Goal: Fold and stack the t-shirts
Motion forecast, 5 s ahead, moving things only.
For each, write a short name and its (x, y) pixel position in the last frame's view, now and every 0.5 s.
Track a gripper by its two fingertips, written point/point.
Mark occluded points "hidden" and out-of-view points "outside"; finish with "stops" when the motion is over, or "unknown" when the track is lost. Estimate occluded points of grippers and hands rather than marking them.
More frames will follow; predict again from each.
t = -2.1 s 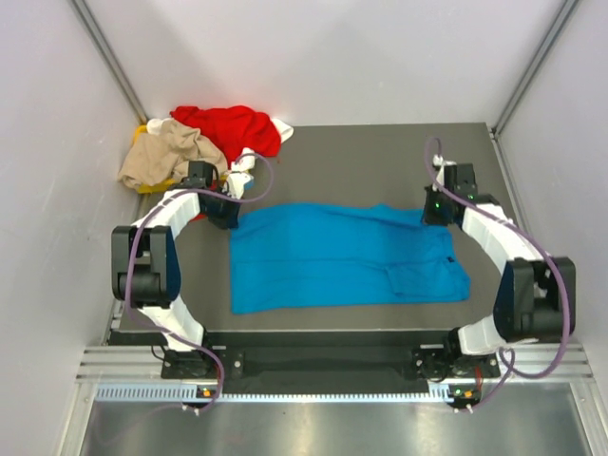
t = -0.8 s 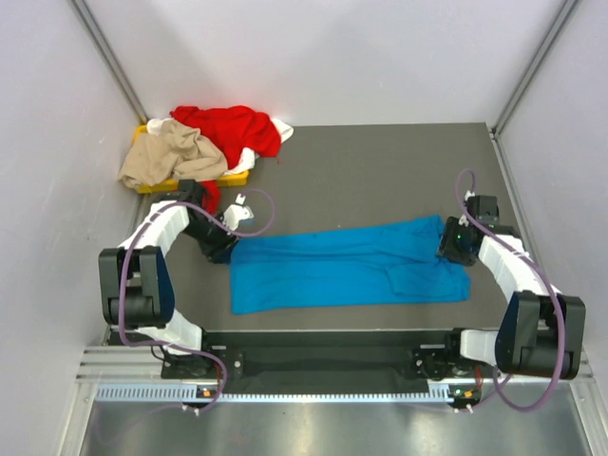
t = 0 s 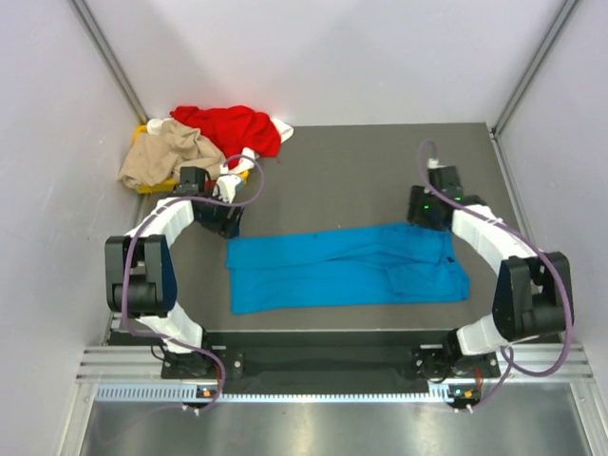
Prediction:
blue t-shirt: (348, 269) (349, 267) (349, 245) (351, 243) (349, 242) (352, 238) (354, 236) stops
robot's left gripper: (221, 224)/(239, 234) (231, 237)/(237, 241) (241, 260)/(246, 265) (231, 258)/(243, 269) (250, 262)/(252, 264) (292, 301)/(293, 303) (305, 303)/(307, 315) (295, 282)/(296, 299) (307, 298)/(300, 314) (305, 309)/(295, 323) (315, 314)/(312, 320)
robot's right gripper: (407, 222)/(425, 225) (434, 227)/(439, 229) (407, 174)/(415, 177) (450, 182)/(468, 191) (451, 213)/(453, 214) (414, 162)/(414, 162) (397, 146)/(406, 154) (406, 225)/(421, 231) (381, 310)/(393, 314) (382, 316)/(382, 316) (382, 313)/(391, 316)

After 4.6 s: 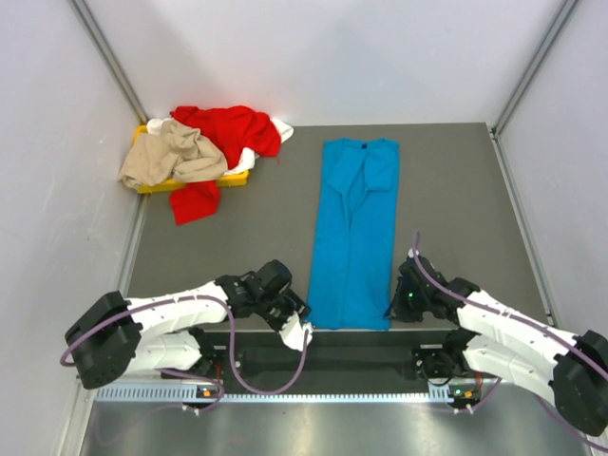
blue t-shirt: (356, 235) (356, 235) (356, 233) (358, 210) (358, 202) (357, 201) (357, 201) (358, 201) (358, 201) (358, 203) (355, 212)
robot's left gripper: (306, 311)/(296, 325) (314, 317)/(314, 317) (317, 296)/(317, 296) (328, 220)/(328, 220) (326, 210)/(326, 210) (319, 196)/(323, 203) (319, 209)/(323, 218) (325, 242)/(327, 252) (316, 244)/(315, 265) (320, 250)/(320, 258) (313, 276)/(313, 276)
robot's right gripper: (387, 315)/(387, 315) (379, 314)/(392, 317) (387, 316)/(387, 316) (395, 240)/(395, 240) (393, 224)/(393, 224) (401, 201)/(412, 206) (400, 221)/(401, 221) (394, 221)/(394, 221) (395, 237)/(408, 241) (387, 260)/(391, 262) (389, 280)/(389, 280)

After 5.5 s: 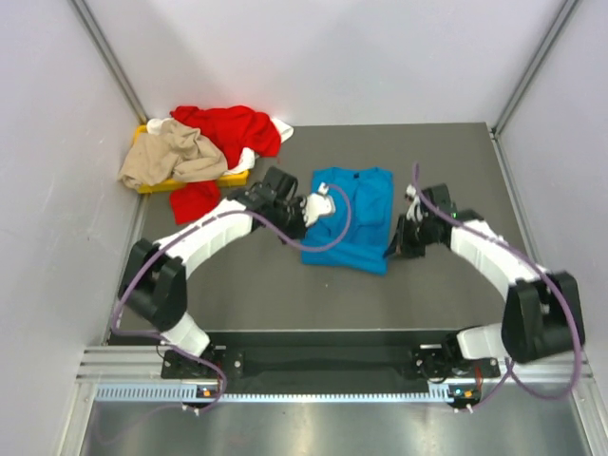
blue t-shirt: (349, 220) (350, 206) (351, 201) (351, 199) (351, 199) (351, 199) (351, 199) (351, 199) (353, 198) (379, 190) (425, 174)
robot's left gripper: (304, 238)/(304, 238) (310, 181)/(310, 181) (317, 171)/(317, 171) (318, 168)/(319, 169) (304, 155)/(316, 169) (308, 161)/(320, 175) (304, 169)/(315, 183) (285, 180)/(298, 194) (278, 192)/(292, 207) (276, 192)/(290, 207) (273, 191)/(287, 206)
robot's right gripper: (386, 257)/(386, 257) (386, 190)/(386, 190) (392, 185)/(392, 185) (393, 176)/(394, 177) (407, 176)/(410, 178) (372, 172)/(372, 172) (378, 163)/(379, 163) (389, 177)/(406, 186) (382, 198)/(385, 200) (415, 193)/(415, 193) (455, 172)/(455, 172)

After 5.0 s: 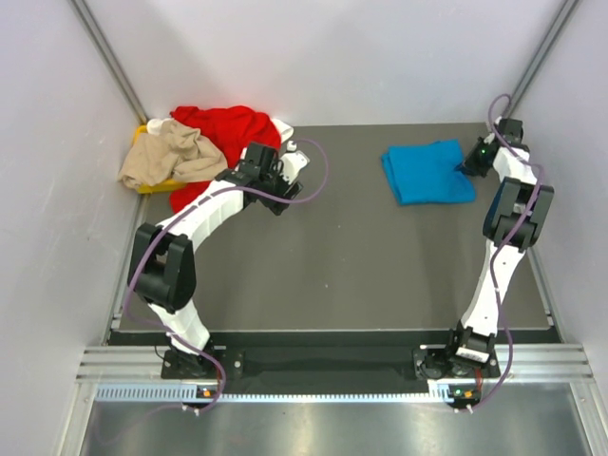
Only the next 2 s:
blue t-shirt: (428, 173) (453, 159) (459, 154) stops
robot's left gripper: (273, 191)/(287, 206) (272, 194)/(286, 208) (272, 194)/(285, 208) (247, 219)/(263, 235) (224, 257)/(245, 272)
robot's right gripper: (458, 171)/(458, 171) (487, 155)/(487, 155) (479, 154)/(502, 169) (481, 155)/(512, 172) (435, 237)/(464, 249)

